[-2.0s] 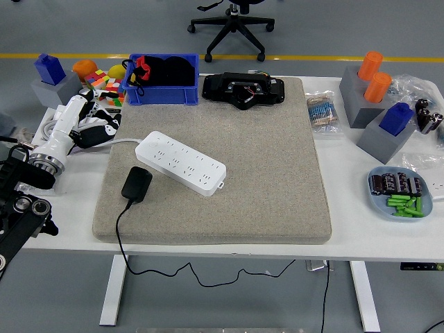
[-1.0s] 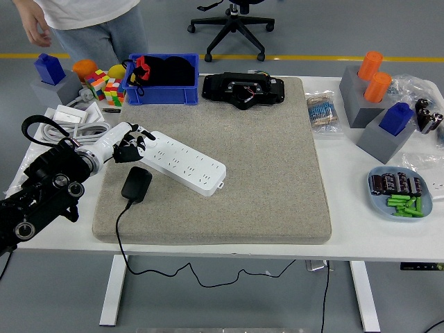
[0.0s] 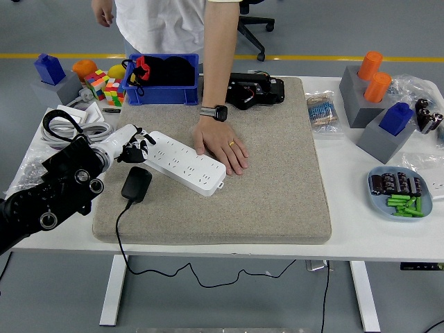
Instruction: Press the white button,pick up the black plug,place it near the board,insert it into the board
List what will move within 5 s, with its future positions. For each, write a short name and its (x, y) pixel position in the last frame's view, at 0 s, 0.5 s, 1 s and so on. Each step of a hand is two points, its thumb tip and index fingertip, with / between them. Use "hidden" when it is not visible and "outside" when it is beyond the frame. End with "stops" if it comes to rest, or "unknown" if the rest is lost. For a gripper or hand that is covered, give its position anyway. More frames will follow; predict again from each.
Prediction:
white and black robot hand: (144, 142)/(155, 144) (145, 143)/(156, 145) (143, 142)/(154, 145) (142, 143)/(153, 145) (145, 123)/(156, 123) (150, 123)/(156, 113) (155, 162)/(139, 119) (162, 183)/(134, 143) (155, 192)/(128, 155) (150, 194)/(125, 161) (145, 192)/(125, 164)
human hand on the left: (110, 22)/(110, 26) (122, 29)/(120, 33) (127, 33)/(124, 37) (127, 34)/(124, 37) (126, 35)/(124, 38) stops

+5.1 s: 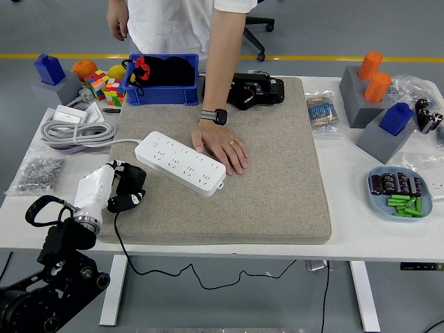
black plug adapter: (131, 181) (128, 179) (134, 168) (145, 154) (151, 152) (153, 154) (152, 155) (150, 154) (151, 156) stops
white and black robot hand: (144, 191)/(125, 164) (142, 189)/(125, 163) (148, 179)/(128, 151) (158, 164)/(140, 136) (163, 163)/(147, 134) (164, 165)/(149, 136) (164, 166)/(148, 137) (161, 165)/(145, 137) (163, 168)/(147, 140) (162, 171)/(146, 141) (169, 171)/(150, 136)

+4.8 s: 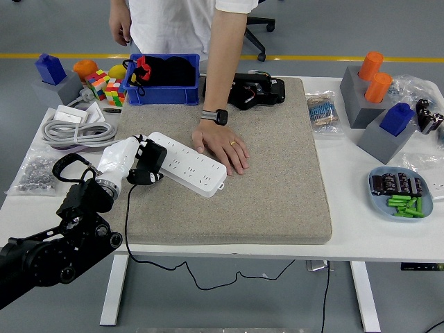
white and black robot hand: (163, 176)/(147, 142) (179, 165)/(153, 128) (175, 155)/(146, 117) (176, 165)/(152, 124) (175, 180)/(153, 140) (175, 183)/(153, 146) (181, 181)/(159, 145) (184, 175)/(166, 140) (178, 150)/(160, 115) (140, 124)/(114, 95) (106, 109)/(76, 84)
human hand on the left: (128, 42)/(126, 46) (128, 42)/(126, 46) (127, 42)/(125, 46) (127, 43)/(125, 46) (127, 43)/(125, 46) (128, 43)/(126, 46) (128, 43)/(126, 47) (125, 42)/(123, 45) (109, 21)/(111, 24) (21, 19)/(19, 20) outside
human hand with watch and ring on the right: (201, 153)/(230, 175) (200, 153)/(230, 175) (200, 153)/(230, 175) (200, 153)/(230, 175) (200, 153)/(230, 175) (200, 153)/(230, 175) (200, 153)/(230, 175) (200, 153)/(230, 175) (201, 146)/(226, 162) outside outside

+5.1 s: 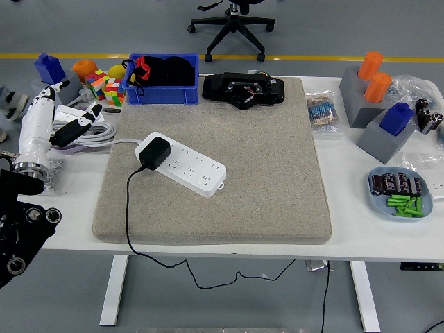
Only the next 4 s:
white and black robot hand: (100, 106)/(69, 83) (87, 101)/(54, 78) (86, 99)/(53, 78) (84, 98)/(51, 77) (85, 96)/(53, 76) (85, 96)/(53, 77) (84, 97)/(52, 78) (85, 98)/(54, 80) (86, 101)/(55, 82)

